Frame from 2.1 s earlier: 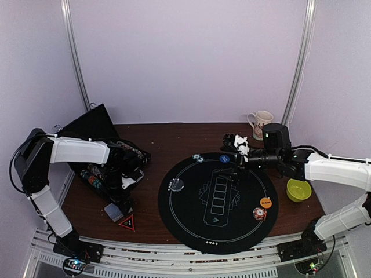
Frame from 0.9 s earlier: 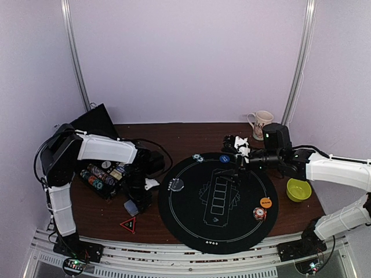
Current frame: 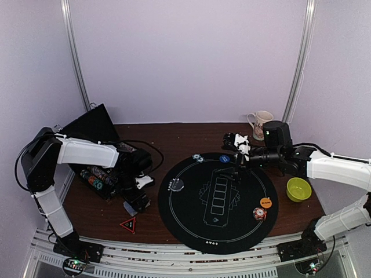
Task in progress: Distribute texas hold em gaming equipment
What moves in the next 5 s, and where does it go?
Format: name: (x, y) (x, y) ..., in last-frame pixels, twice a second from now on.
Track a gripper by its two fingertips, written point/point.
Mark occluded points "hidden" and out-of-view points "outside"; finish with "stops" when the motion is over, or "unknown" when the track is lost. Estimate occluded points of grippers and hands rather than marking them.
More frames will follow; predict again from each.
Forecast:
deck of blue-backed cards: (135, 206) (134, 203) (147, 189) (159, 175) (163, 170) (163, 170) (165, 169) (166, 161) (171, 153) stops
blue-backed playing card: (135, 206) (134, 203) (147, 189) (159, 175) (163, 170) (163, 169) (165, 168) (166, 161) (171, 153) stops
left gripper: (140, 211)/(132, 202) (137, 210)/(129, 200) (145, 198)/(144, 187) (153, 186)/(160, 173) (155, 180)/(164, 168) (155, 178)/(164, 166) (156, 177)/(165, 165) (160, 171)/(168, 147) (160, 169)/(168, 136) (164, 170)/(174, 139) (168, 166)/(175, 138)
right gripper: (216, 171)/(221, 176) (216, 171)/(221, 176) (211, 156)/(214, 160) (205, 141)/(206, 144) (177, 160)/(180, 165) (169, 162)/(171, 170) (165, 164)/(168, 171) (168, 156)/(170, 160) (173, 149)/(174, 151) stops

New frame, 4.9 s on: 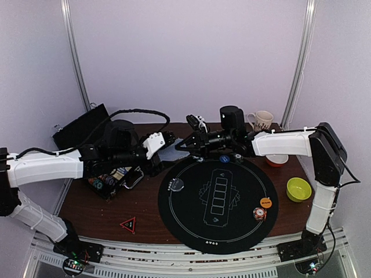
deck of blue-backed cards: (172, 152) (172, 152) (172, 152) (172, 154) (172, 154) (173, 154) (173, 154) (171, 153) (170, 152) (167, 152) (164, 151)
blue-backed playing card: (172, 151) (173, 151) (173, 152) (173, 153) (174, 154) (175, 154) (175, 152) (179, 141) (197, 120) (216, 113) (228, 123)
right gripper: (174, 147)/(175, 149) (174, 146)/(175, 148) (173, 148)/(174, 150) (175, 150)/(176, 152) (177, 149)/(178, 151) (180, 147)/(181, 149) (182, 145)/(183, 147) (187, 133)/(188, 135) (205, 113)/(206, 115) (224, 108)/(224, 109) (236, 117)/(236, 119)

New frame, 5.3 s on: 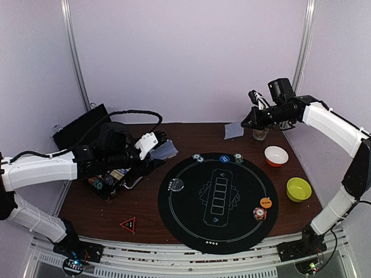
blue-backed playing card: (234, 130) (251, 169) (263, 187) (266, 190) (266, 191) stops
blue-backed playing card: (163, 150) (164, 151) (165, 151) (165, 152) (164, 151) (163, 150) (164, 152) (165, 152) (168, 151) (179, 143) (192, 136)
right gripper: (241, 124)/(241, 126) (257, 160)/(258, 162) (269, 179)/(270, 180) (267, 179)/(268, 181) (236, 158)/(237, 160) (204, 136)/(205, 139) (167, 141)/(169, 144) (168, 148)/(170, 151) (173, 147)/(174, 148) (185, 139)/(186, 141) (196, 132)/(198, 133)

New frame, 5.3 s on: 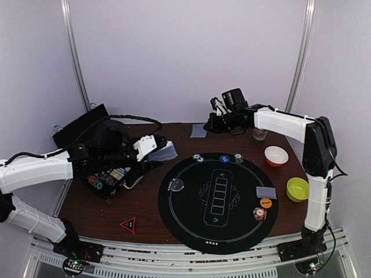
blue-backed playing card: (199, 131) (206, 134) (205, 143) (205, 148) stops
blue-backed playing card: (163, 152) (162, 151) (160, 149) (159, 149) (159, 149) (159, 149) (160, 149) (165, 147) (187, 136) (208, 126) (253, 154)
right gripper: (203, 127)/(205, 129) (208, 133)/(209, 135) (207, 142)/(208, 144) (205, 140)/(206, 144) (185, 127)/(186, 131) (167, 135)/(168, 138) (163, 145)/(164, 148) (167, 142)/(168, 145) (190, 131)/(191, 133) (212, 119)/(213, 121) (257, 148)/(258, 150)

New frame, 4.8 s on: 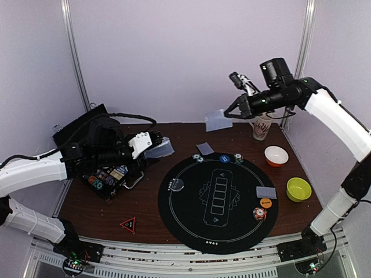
blue-backed playing card: (219, 120) (260, 170) (267, 185) (268, 187) stops
blue-backed playing card: (159, 148) (160, 147) (161, 147) (161, 147) (161, 147) (161, 147) (161, 147) (161, 147) (162, 147) (165, 145) (170, 142)
right gripper: (224, 114)/(224, 115) (264, 164)/(266, 166) (271, 179)/(272, 180) (272, 182)/(273, 183) (272, 182)/(275, 184) (255, 174)/(260, 177) (209, 159)/(212, 162) (163, 144)/(164, 147) (164, 144)/(165, 146) (169, 142)/(170, 144) (175, 136)/(176, 138)

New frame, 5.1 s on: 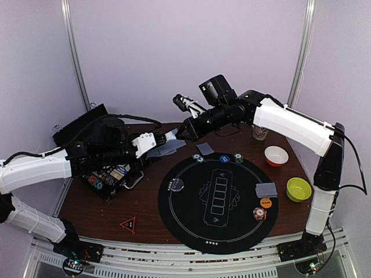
deck of blue-backed cards: (161, 148) (161, 147) (157, 146) (154, 148) stops
blue-backed playing card: (171, 141) (205, 98) (205, 126) (206, 138) (207, 143) (206, 146) stops
left gripper: (162, 158)/(166, 139) (162, 157)/(165, 138) (157, 156)/(159, 136) (154, 159)/(156, 139) stops
right gripper: (176, 136)/(177, 137) (212, 96)/(213, 98) (208, 128)/(209, 130) (205, 138)/(206, 139) (204, 141)/(206, 143) (204, 142)/(206, 145) (204, 140)/(208, 147) (187, 123)/(189, 129) (166, 118)/(167, 121) (157, 142)/(159, 145) (158, 144)/(159, 146)

